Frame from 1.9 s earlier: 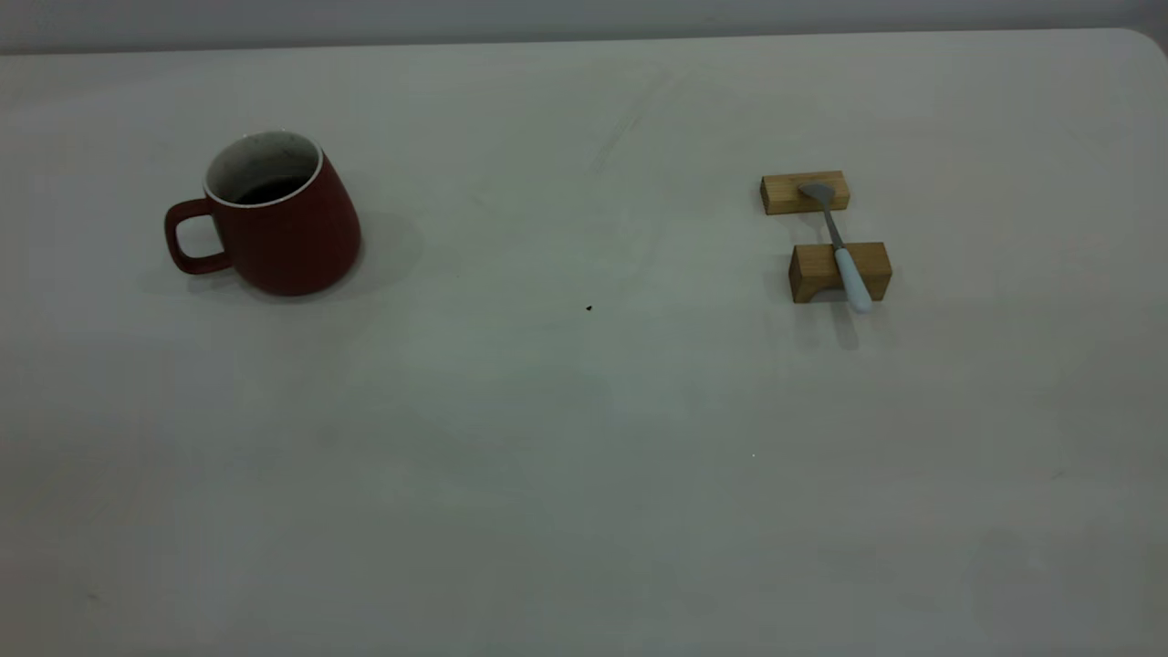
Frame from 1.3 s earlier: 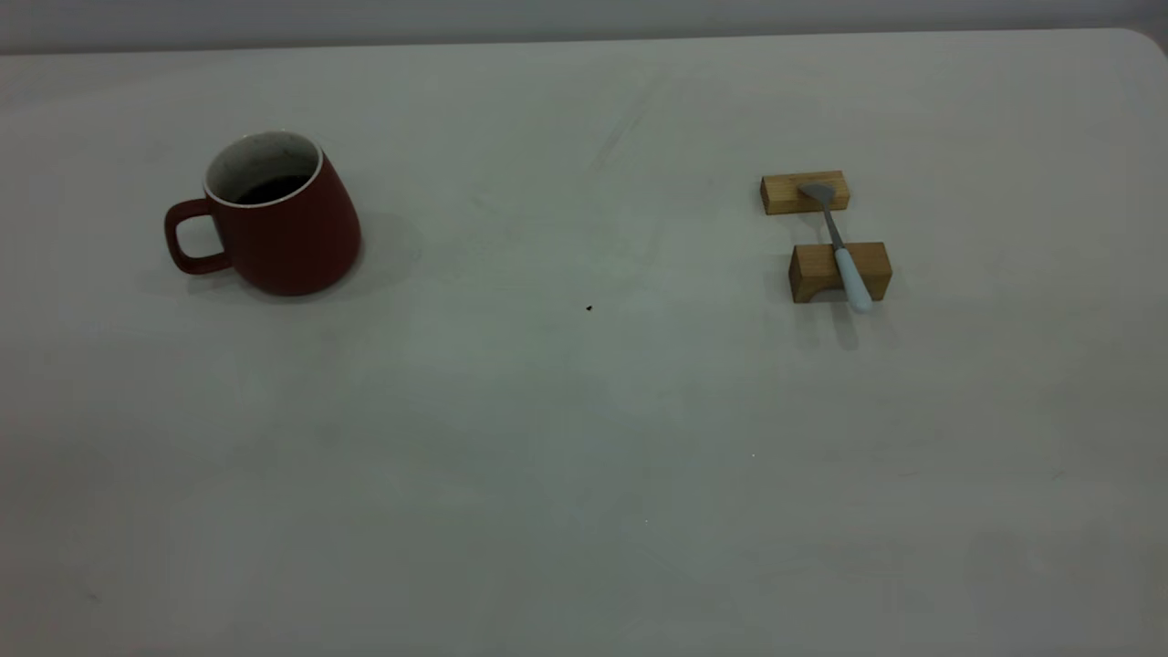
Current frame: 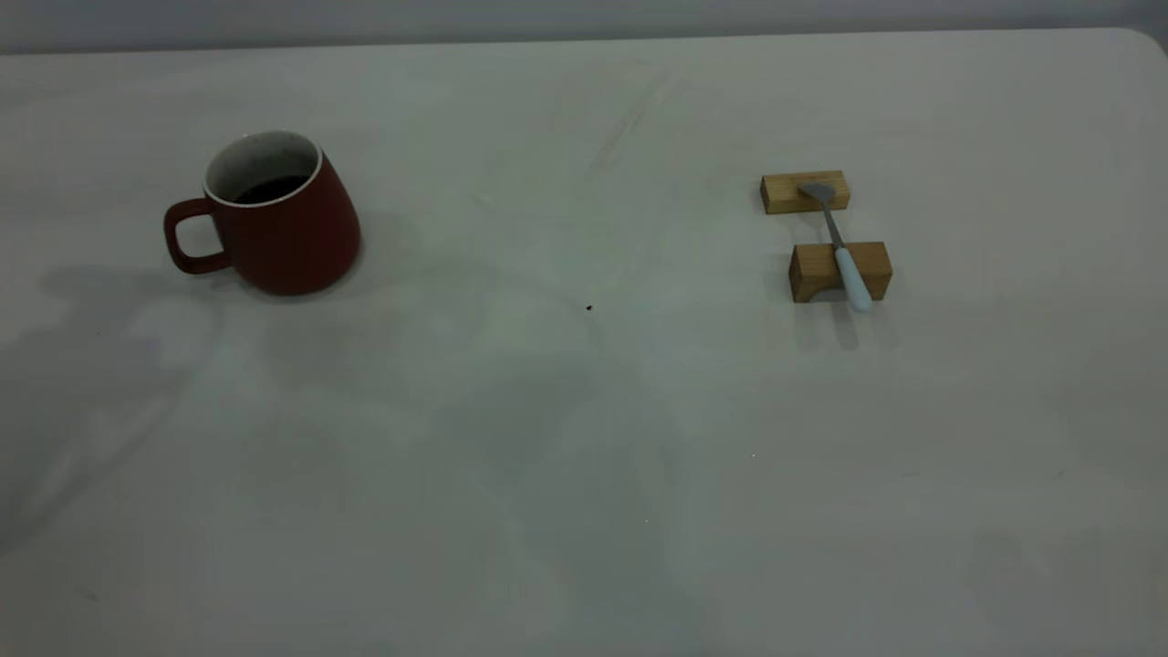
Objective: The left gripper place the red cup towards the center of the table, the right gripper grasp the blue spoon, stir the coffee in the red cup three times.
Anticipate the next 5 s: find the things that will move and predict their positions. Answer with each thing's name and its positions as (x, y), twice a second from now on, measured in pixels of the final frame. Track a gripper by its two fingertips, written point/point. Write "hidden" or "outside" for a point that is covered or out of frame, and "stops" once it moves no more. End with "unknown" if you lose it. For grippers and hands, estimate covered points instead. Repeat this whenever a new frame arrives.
red cup: (272, 214) (272, 214) (272, 214) (315, 198) (374, 188) (447, 189) (506, 189) (533, 188) (538, 187) stops
robot's left gripper: outside (73, 115)/(122, 159) (158, 188)/(188, 234) (215, 179)/(243, 228) (304, 183)/(320, 238) (378, 186)/(388, 245) (452, 209)/(459, 270) (488, 213)/(496, 276) (469, 177)/(486, 239) outside outside

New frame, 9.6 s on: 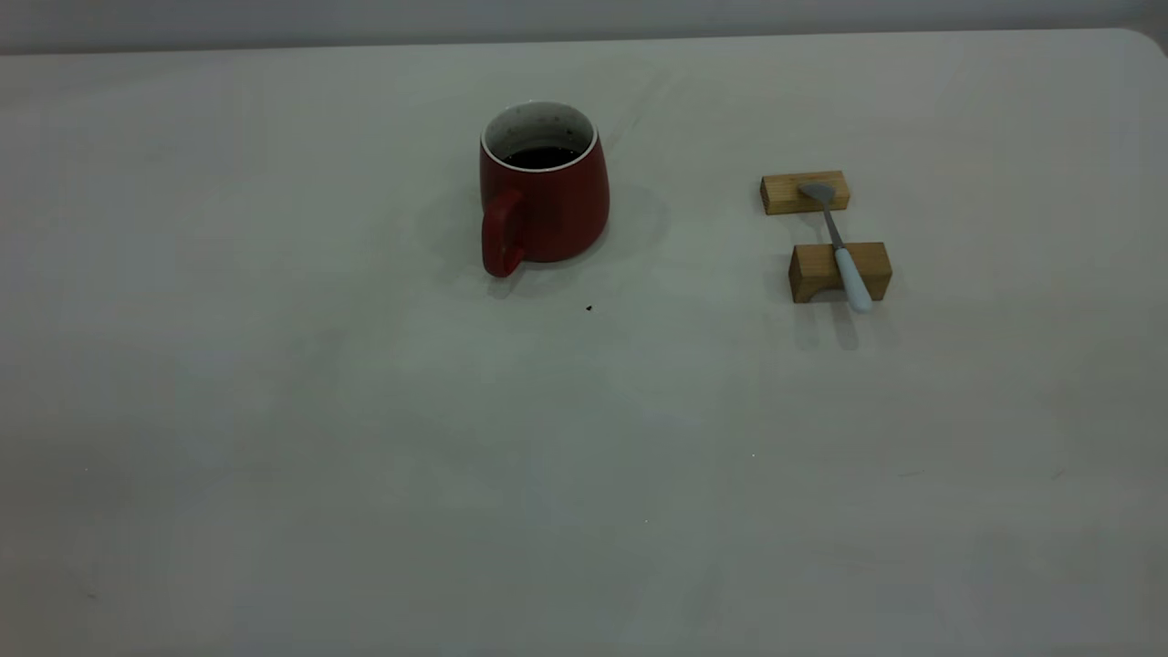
robot's right gripper: outside outside outside outside outside (993, 90)/(1076, 98) (851, 190)/(931, 202) (811, 242)/(888, 247) (827, 293)/(902, 290) (810, 298)/(882, 296) (819, 311)/(878, 308)

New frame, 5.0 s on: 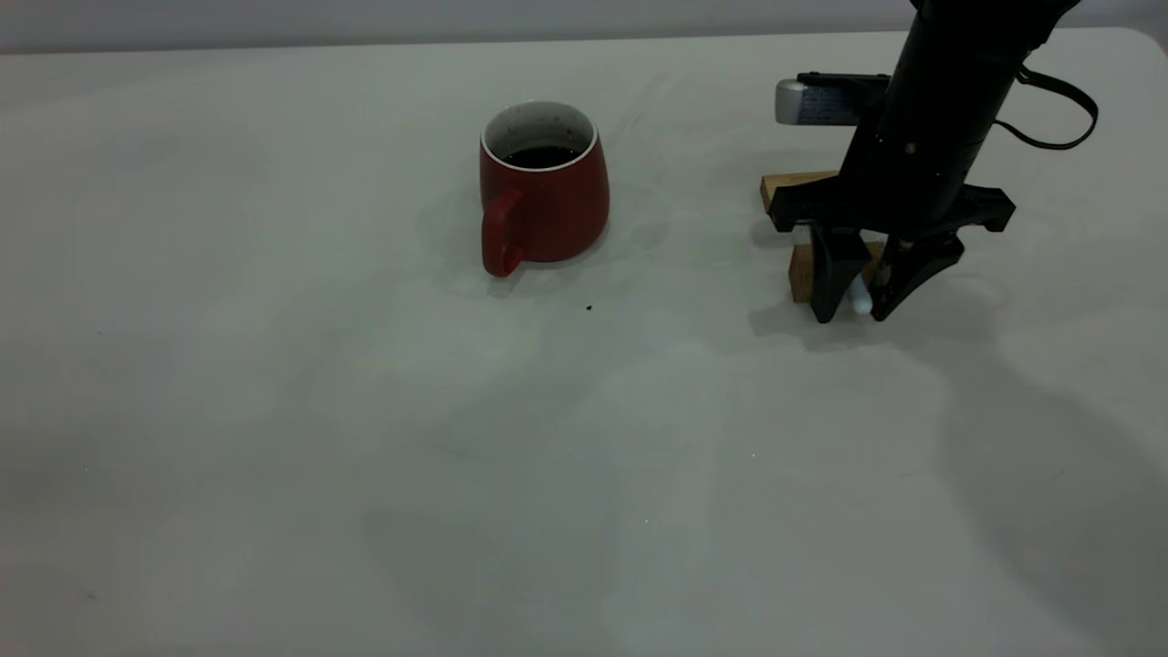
blue-handled spoon: (838, 246) (857, 218) (649, 76) (556, 4) (516, 35) (553, 105) (505, 106) (552, 115) (550, 115) (536, 120) (531, 126)
robot's right gripper: (822, 311)/(876, 308) (854, 287)/(871, 286) (604, 90)/(620, 107) outside outside (516, 61)/(515, 76) (447, 61)/(447, 77) (504, 94)/(503, 108) (489, 49)/(488, 65) (493, 79)/(492, 94) (494, 84)/(493, 101)

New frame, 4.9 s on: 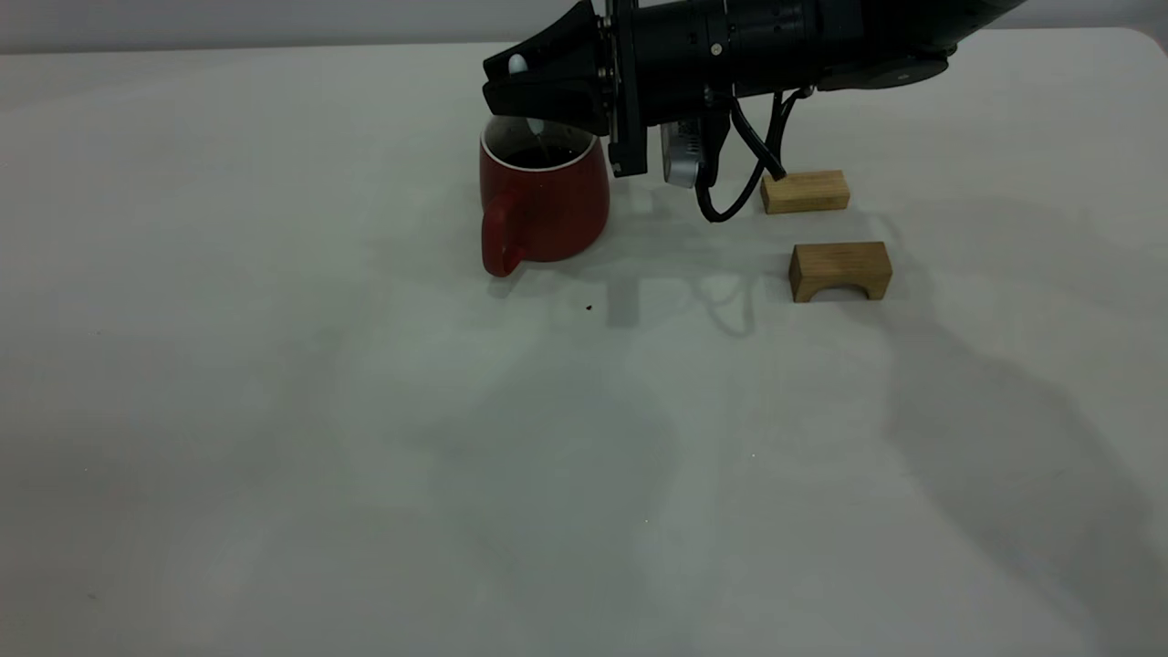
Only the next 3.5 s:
blue-handled spoon: (535, 120) (512, 157) stops
robot's right gripper: (493, 80)/(493, 96) (487, 103)/(503, 161) (651, 201)/(706, 226) outside outside outside outside outside

